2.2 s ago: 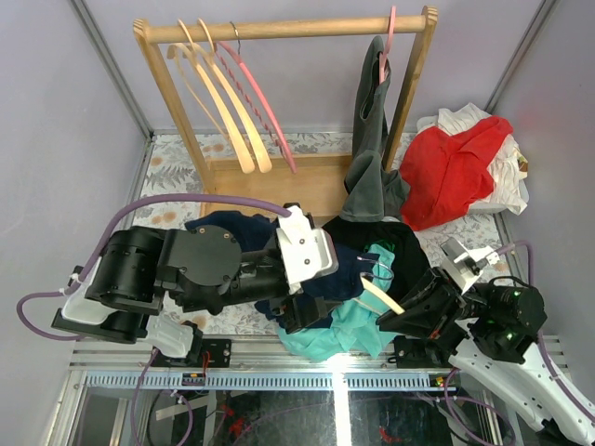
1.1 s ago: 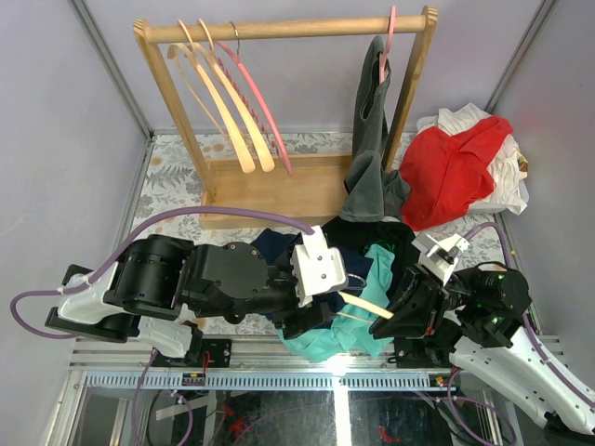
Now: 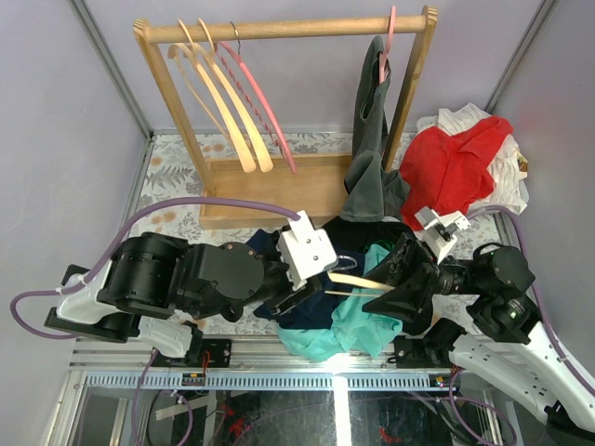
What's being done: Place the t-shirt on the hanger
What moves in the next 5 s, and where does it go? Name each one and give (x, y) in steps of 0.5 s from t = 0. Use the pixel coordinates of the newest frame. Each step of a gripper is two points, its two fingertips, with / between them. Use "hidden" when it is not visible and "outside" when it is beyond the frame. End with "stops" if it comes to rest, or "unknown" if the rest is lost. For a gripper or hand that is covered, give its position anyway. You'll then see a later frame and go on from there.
navy t-shirt: (299, 282) (272, 270) (242, 245) (250, 242) (247, 246) (249, 253) (249, 255) (251, 257) (277, 265) (297, 277) (310, 293)
cream hanger with metal hook: (318, 280) (295, 234) (265, 174) (287, 165) (286, 173) (272, 183) (282, 188) (286, 193) (287, 214) (296, 241) (313, 273)
robot's left gripper: (314, 260)/(323, 280) (284, 224)/(294, 244) (246, 158)/(262, 176) (293, 157)/(311, 175) (271, 154)/(289, 171) (262, 165)/(278, 183) (273, 173)/(289, 191) (275, 174)/(290, 192) (272, 186)/(286, 203) (289, 234)/(299, 253) (307, 261)/(314, 282)
robot's right gripper: (361, 306)/(353, 284) (398, 265)/(407, 243) (335, 268)/(337, 257) (289, 293)/(289, 278) (288, 277)/(288, 277) (329, 284)/(330, 274) (300, 304)/(302, 289) (291, 310)/(292, 299) (340, 282)/(340, 282) (448, 252)/(448, 252) (458, 254)/(466, 250)

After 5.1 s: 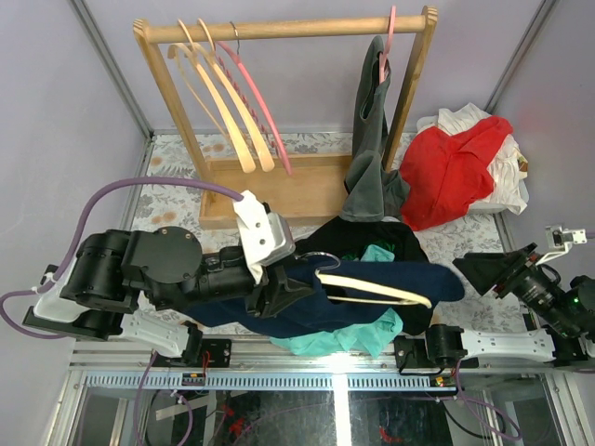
navy t-shirt: (314, 297) (305, 297) (295, 297) (286, 301) (288, 302) (304, 308) (306, 310) (297, 308) (288, 307) (297, 306) (327, 303)
cream hanger with metal hook: (318, 282) (307, 286) (294, 290) (271, 287) (280, 288) (322, 301) (326, 301) (299, 292) (291, 283) (300, 287) (314, 297)
robot's left gripper: (311, 266)/(318, 286) (315, 279)/(321, 300) (290, 272)/(295, 292) (268, 268)/(271, 289) (278, 270)/(280, 293) (351, 284)/(354, 308) (303, 283)/(303, 307) (296, 270)/(297, 294) (294, 266)/(295, 291) (301, 270)/(302, 294) (311, 282)/(313, 304)
robot's right gripper: (452, 259)/(463, 253) (410, 288)/(417, 275) (383, 315)/(385, 299) (371, 329)/(373, 304) (362, 337)/(363, 309) (432, 305)/(429, 285) (386, 315)/(391, 289) (344, 350)/(343, 319) (327, 349)/(328, 317) (333, 316)/(333, 316) (417, 256)/(417, 256)

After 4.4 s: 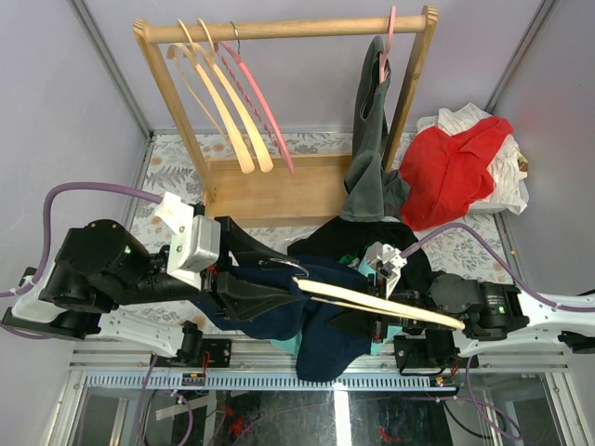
navy t-shirt: (293, 307) (325, 302) (339, 308) (353, 314) stops
cream hanger with metal hook: (298, 286) (311, 294) (334, 312) (357, 329) stops
robot's left gripper: (301, 269)/(302, 294) (309, 282)/(311, 304) (331, 270)/(338, 285) (335, 275)/(335, 275) (322, 310)/(330, 323) (293, 270)/(306, 279) (273, 237)/(288, 243) (255, 239)/(270, 245) (230, 213)/(246, 212) (198, 198)/(211, 192) (192, 183)/(201, 177)
robot's right gripper: (327, 321)/(327, 321) (415, 257)/(415, 257) (454, 247)/(454, 247) (456, 244)/(467, 243) (421, 254)/(442, 250) (419, 234)/(442, 229) (398, 176)/(436, 163) (241, 245)/(263, 216) (362, 199)/(396, 180) (408, 182)/(427, 182) (390, 159)/(405, 162)

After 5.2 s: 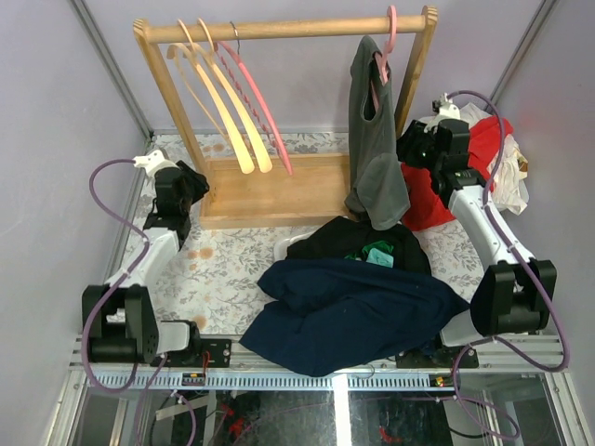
navy t-shirt: (350, 314) (346, 314) (346, 314) (348, 314) (349, 314) (350, 314) (350, 315) (345, 304) (339, 289) (330, 274) (332, 274)
cream hanger with metal hook: (358, 330) (358, 330) (358, 330) (358, 330) (358, 330) (358, 330) (358, 331) (351, 320) (341, 306) (333, 292) (333, 293)
wooden clothes rack: (286, 130) (286, 119) (286, 110) stops
robot's left gripper: (193, 176)/(200, 171) (196, 155)/(202, 151) (195, 142)/(202, 137) (204, 140)/(216, 133) (288, 260)/(300, 267) (319, 302)/(334, 314) (331, 309)/(347, 324) (343, 318)/(343, 318) (317, 272)/(317, 272) (296, 258)/(308, 266) (293, 247)/(315, 259)
robot's right gripper: (392, 144)/(405, 147) (386, 125)/(397, 129) (384, 111)/(396, 116) (424, 118)/(445, 127) (427, 156)/(451, 166) (425, 177)/(450, 184) (418, 206)/(442, 212) (418, 208)/(443, 213) (413, 216)/(437, 213) (383, 249)/(395, 245) (379, 254)/(389, 251)

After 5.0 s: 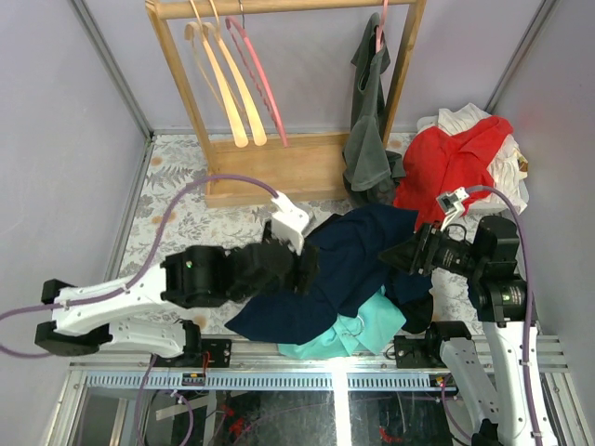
navy t-shirt: (332, 274) (333, 272) (334, 270) (332, 269) (324, 269) (317, 269) (305, 268) (292, 266) (287, 268) (284, 273) (280, 277)
cream hanger with metal hook: (333, 293) (332, 292) (331, 290) (327, 287) (318, 279) (309, 272) (299, 265) (287, 259) (284, 261) (284, 266) (283, 269)
robot's left gripper: (297, 253)/(318, 266) (310, 305)/(331, 322) (323, 314)/(332, 323) (323, 313)/(324, 314) (312, 306)/(313, 307) (309, 305)/(310, 305) (286, 288)/(287, 289) (287, 285)/(287, 285) (296, 295)/(296, 296) (284, 300)/(285, 301) (285, 302)/(285, 303)
robot's right gripper: (378, 255)/(388, 252) (376, 260)/(386, 259) (375, 260)/(385, 259) (378, 259)/(388, 257) (378, 256)/(388, 252) (376, 229)/(385, 227) (382, 228)/(392, 219) (361, 217)/(370, 208) (376, 230)/(397, 201) (364, 246)/(379, 208) (338, 248)/(345, 204)

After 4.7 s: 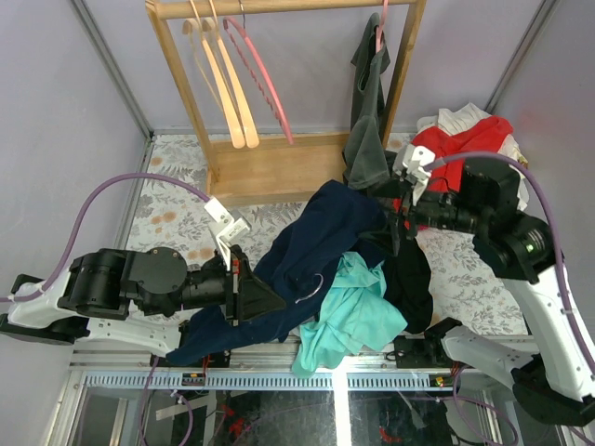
navy t-shirt: (284, 274) (278, 279) (272, 283) (271, 285) (271, 286) (294, 284) (296, 286) (297, 289) (296, 290) (283, 280) (268, 271)
cream hanger with metal hook: (284, 268) (282, 270) (281, 272) (281, 276) (281, 280) (294, 284) (299, 285) (303, 288) (303, 290) (279, 273) (260, 256)
robot's left gripper: (285, 301)/(286, 302) (285, 303)/(285, 303) (279, 306)/(280, 307) (285, 312)/(285, 312) (279, 301)/(280, 302) (278, 276)/(293, 292) (282, 286)/(298, 310) (298, 304)/(304, 320) (292, 301)/(299, 315) (260, 274)/(270, 286) (244, 244)/(255, 252)
robot's right gripper: (356, 234)/(371, 196) (328, 262)/(331, 215) (312, 260)/(318, 213) (307, 258)/(312, 214) (309, 266)/(308, 257) (328, 282)/(327, 277) (338, 296)/(337, 290) (349, 310)/(347, 305) (343, 306)/(339, 276) (349, 278)/(361, 230) (335, 296)/(344, 268)

